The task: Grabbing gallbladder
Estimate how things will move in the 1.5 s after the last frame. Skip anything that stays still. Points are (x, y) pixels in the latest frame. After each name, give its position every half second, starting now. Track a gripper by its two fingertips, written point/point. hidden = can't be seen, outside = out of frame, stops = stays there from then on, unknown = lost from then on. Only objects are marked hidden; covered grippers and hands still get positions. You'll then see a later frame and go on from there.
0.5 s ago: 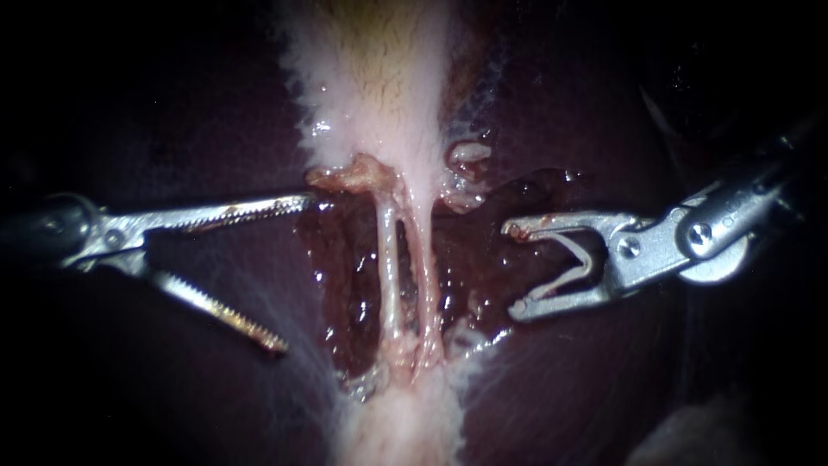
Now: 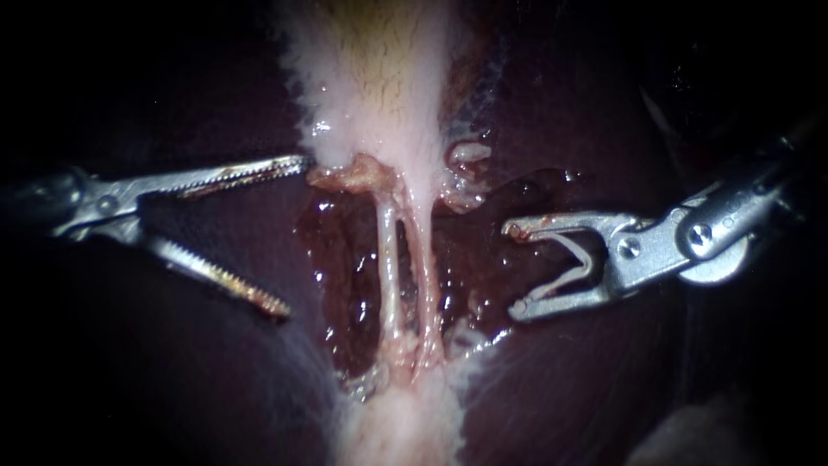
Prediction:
left gripper: (308, 162)/(288, 316) (366, 124)/(356, 256) (360, 147)/(354, 217) (354, 166)/(352, 185)

